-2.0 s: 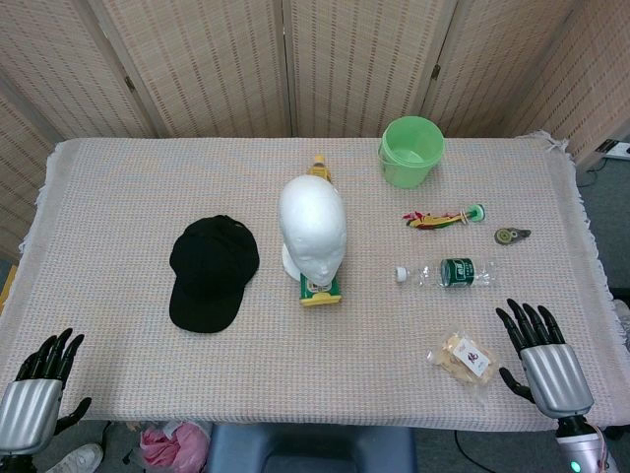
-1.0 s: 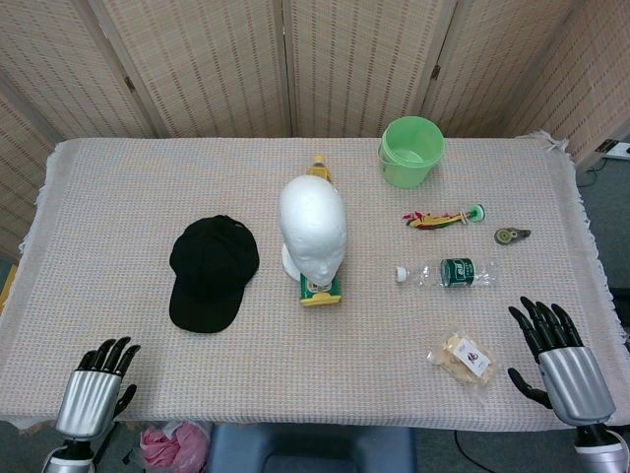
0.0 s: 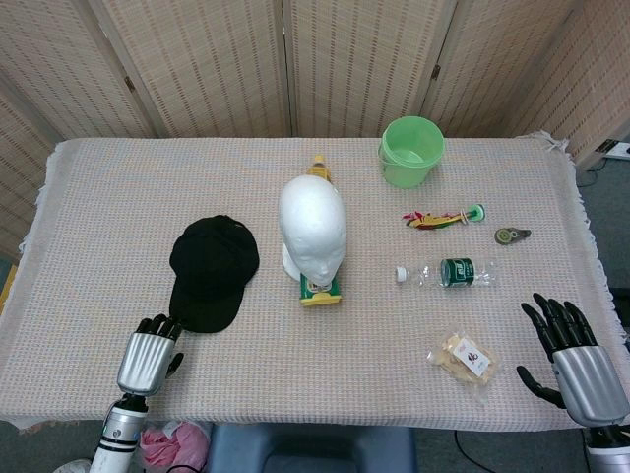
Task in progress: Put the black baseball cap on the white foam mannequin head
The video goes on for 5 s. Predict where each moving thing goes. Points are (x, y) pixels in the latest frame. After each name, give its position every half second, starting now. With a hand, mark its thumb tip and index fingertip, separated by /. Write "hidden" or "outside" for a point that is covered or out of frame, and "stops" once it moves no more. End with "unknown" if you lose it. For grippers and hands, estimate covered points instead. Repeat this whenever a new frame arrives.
black baseball cap: (213, 272) (213, 272) (213, 272) (213, 272) (213, 272) (213, 271) (214, 270) (209, 265) (198, 257) (184, 252) (173, 247)
left robot hand: (181, 354)/(182, 323) (194, 347)/(199, 317) (198, 340)/(203, 315) (200, 335)/(206, 313) (201, 330)/(207, 310) (200, 324)/(206, 307) (200, 319)/(205, 305) (193, 313)/(197, 301) (180, 306)/(181, 296) (169, 302)/(168, 292) (160, 297)/(161, 286)
right robot hand: (519, 367)/(522, 304) (537, 368)/(548, 304) (541, 369)/(553, 305) (542, 370)/(554, 305) (542, 370)/(554, 306) (544, 370)/(556, 306) (543, 370)/(555, 306) (539, 371)/(549, 307) (536, 372)/(545, 308) (532, 374)/(541, 310) (532, 375)/(540, 312)

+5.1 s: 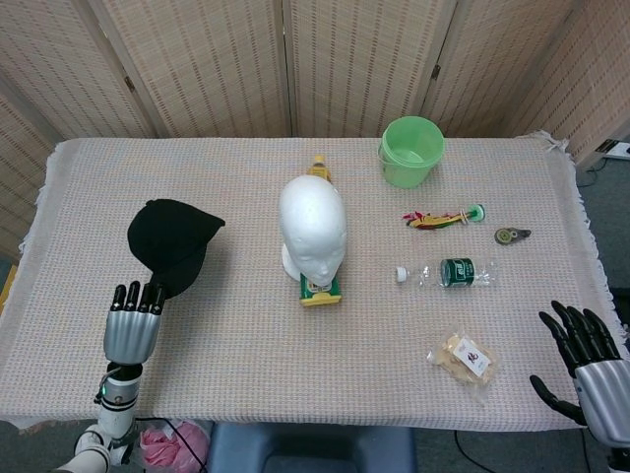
black baseball cap: (171, 246) (151, 229) (157, 214) (182, 197) (209, 177) (237, 164) (268, 157) (288, 169) (308, 195) (313, 216) (312, 227)
left robot hand: (159, 296)/(160, 285) (143, 289)/(145, 279) (152, 281)/(157, 271) (178, 266)/(185, 258) (206, 245)/(214, 237) (233, 230)/(242, 222) (263, 222)/(272, 214) (287, 234)/(297, 226) (313, 260)/(322, 252) (319, 276)/(327, 268) (317, 286)/(326, 280)
right robot hand: (532, 375)/(539, 312) (532, 377)/(538, 314) (532, 377)/(538, 314) (539, 374)/(549, 311) (543, 368)/(556, 305) (548, 366)/(562, 302) (556, 366)/(573, 302) (558, 370)/(574, 304) (559, 374)/(576, 309) (564, 375)/(583, 310) (563, 375)/(582, 310)

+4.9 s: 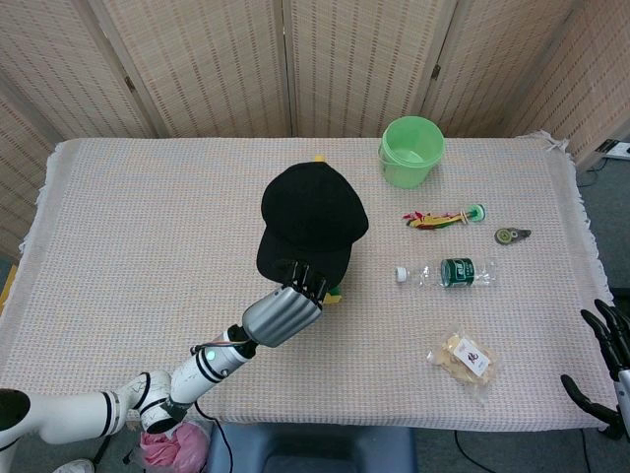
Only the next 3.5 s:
left robot hand: (317, 284)/(326, 277) (316, 294)/(326, 285) (313, 295)/(328, 272) (270, 289)/(285, 259) (200, 281)/(219, 236) (150, 278)/(150, 229) (107, 321)/(86, 261) (85, 356)/(54, 297)
right robot hand: (563, 375)/(582, 310) (564, 373)/(585, 309) (565, 373)/(586, 309) (563, 374)/(582, 310) (556, 370)/(573, 306) (550, 363)/(564, 301) (542, 358)/(553, 296) (530, 353)/(537, 292)

